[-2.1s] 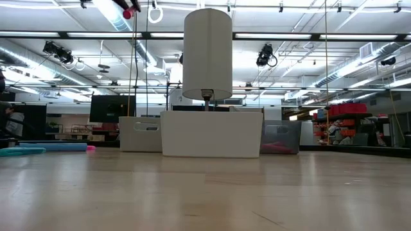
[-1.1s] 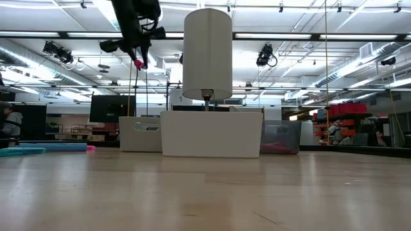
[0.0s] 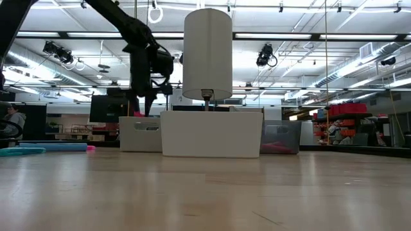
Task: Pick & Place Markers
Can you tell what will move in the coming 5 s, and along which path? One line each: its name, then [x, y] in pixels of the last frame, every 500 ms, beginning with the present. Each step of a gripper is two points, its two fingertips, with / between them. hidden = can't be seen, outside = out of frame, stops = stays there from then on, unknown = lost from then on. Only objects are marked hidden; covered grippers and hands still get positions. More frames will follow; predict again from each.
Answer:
pink marker: [139, 116] [141, 135] hidden hidden hidden hidden hidden hidden hidden hidden hidden
robot's left gripper: [141, 121]/[146, 120] [137, 139]/[142, 138] [133, 139]/[151, 137] [152, 127]/[169, 121] [137, 100]/[152, 101] [144, 79]/[152, 80] [143, 61]/[150, 58] outside outside outside outside

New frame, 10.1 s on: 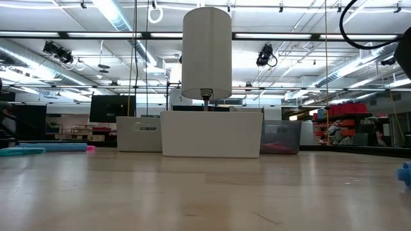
blue marker: [410, 175] [408, 140] [344, 53] hidden hidden hidden hidden hidden hidden hidden hidden
robot's right gripper: outside outside [395, 45]/[394, 52] outside outside outside outside outside outside outside outside

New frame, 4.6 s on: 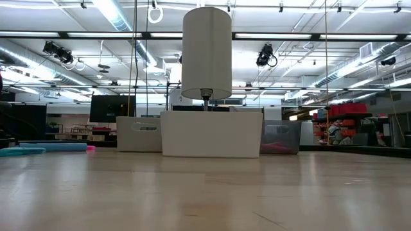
blue marker: hidden hidden hidden [127, 28] [133, 67] [135, 91] [137, 107] [138, 119] hidden hidden hidden
robot's left gripper: outside outside [130, 11]/[134, 9] [130, 41]/[134, 39] [131, 78]/[136, 78] [138, 99]/[142, 99] [137, 113]/[141, 113] [143, 141]/[148, 141] [143, 142]/[160, 139] [143, 108]/[163, 101] [143, 50]/[157, 34]

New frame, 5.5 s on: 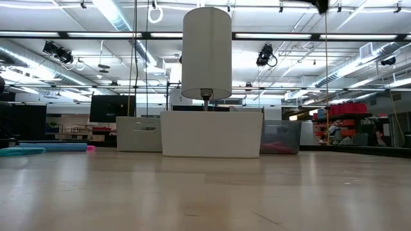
robot's left gripper: outside outside outside outside outside outside outside outside [83, 25]/[91, 3] [70, 46]/[87, 37] [66, 64]/[80, 64]
robot's right gripper: outside [310, 28]/[313, 44] [332, 41]/[331, 57] [323, 66]/[322, 82] [325, 77]/[325, 90] stops

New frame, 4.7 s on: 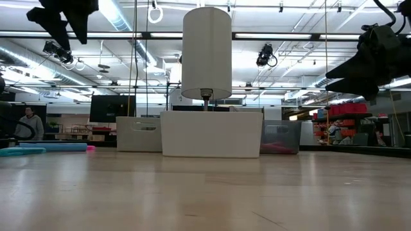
blue marker: [53, 147] [53, 147] [53, 147] [53, 147] [53, 147] [54, 147] [55, 147] [57, 143] [60, 118] [62, 87] [66, 72]
robot's left gripper: [69, 51]/[86, 44] [55, 79]/[67, 81] [60, 120]/[69, 122] [56, 135]/[65, 138] [58, 150]/[69, 154] [62, 153]/[72, 154] [64, 154]/[71, 154] [68, 149]/[71, 149] [72, 122]/[77, 122] [74, 90]/[80, 88] [76, 62]/[83, 60]

